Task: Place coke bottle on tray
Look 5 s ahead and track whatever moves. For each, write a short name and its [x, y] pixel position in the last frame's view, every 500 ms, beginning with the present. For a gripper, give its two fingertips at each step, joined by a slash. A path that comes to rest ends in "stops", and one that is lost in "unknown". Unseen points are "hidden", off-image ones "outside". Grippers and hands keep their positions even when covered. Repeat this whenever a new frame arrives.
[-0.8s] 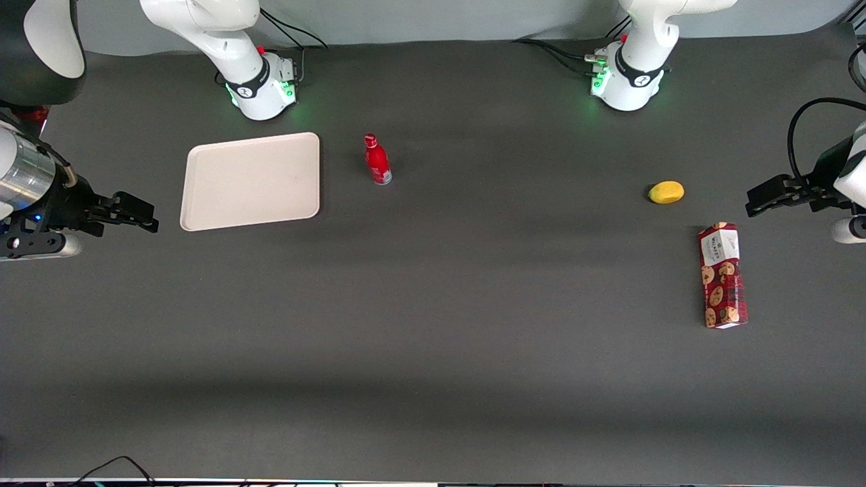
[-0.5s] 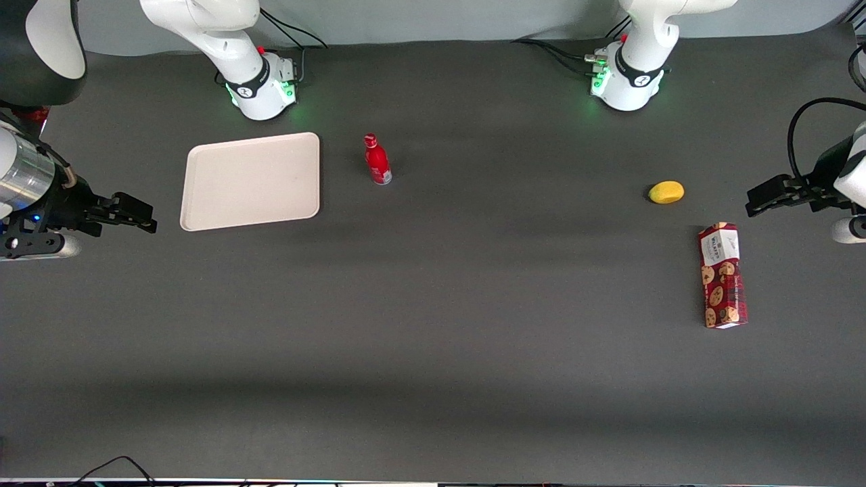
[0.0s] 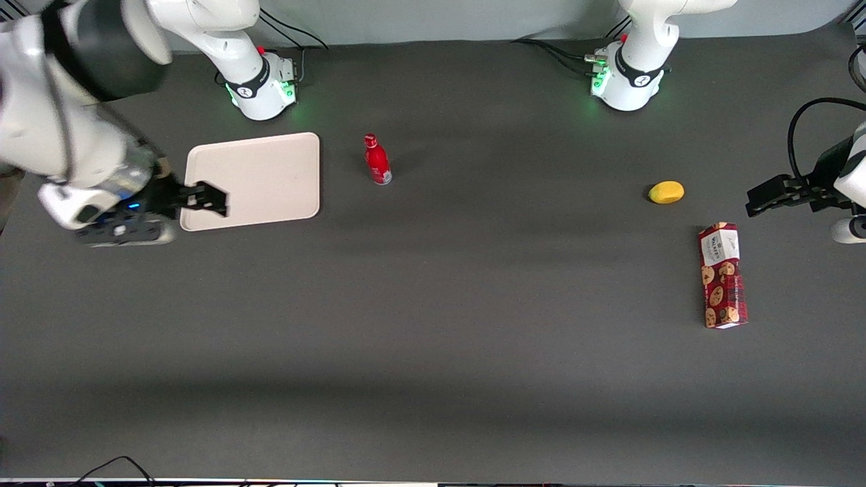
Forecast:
red coke bottle: [377, 161] [377, 161] [377, 161] [377, 161] [377, 161] [377, 161] [377, 161] [377, 161] [355, 166] [288, 176] [208, 178]
gripper: [175, 215]/[222, 213] [283, 164]/[324, 160] [346, 136]/[383, 133] [355, 140]/[391, 137] [355, 141]/[390, 139] [361, 143]/[386, 141] [361, 145]/[383, 144] [366, 146]/[378, 145] [357, 145]/[369, 145] [277, 160]/[291, 159] [170, 163]/[184, 160]

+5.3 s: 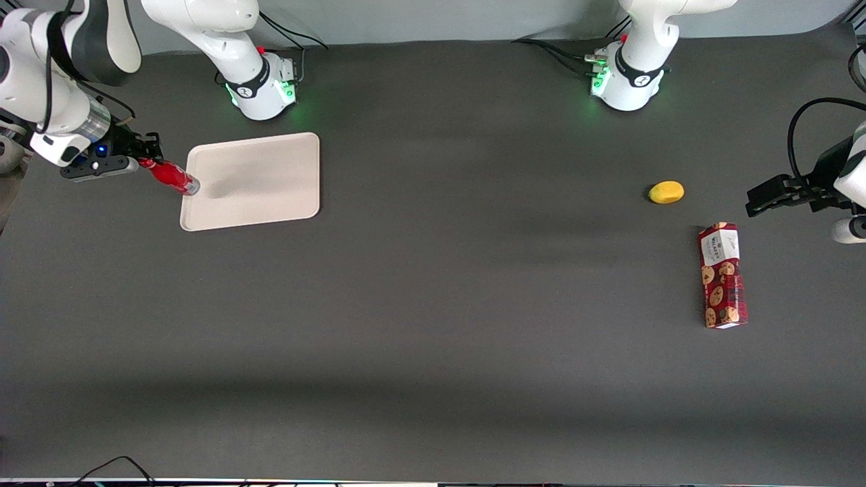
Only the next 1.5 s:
gripper: [148, 164]/[162, 162] [159, 173]/[171, 171] [158, 173]/[175, 170] [134, 182]/[171, 174]

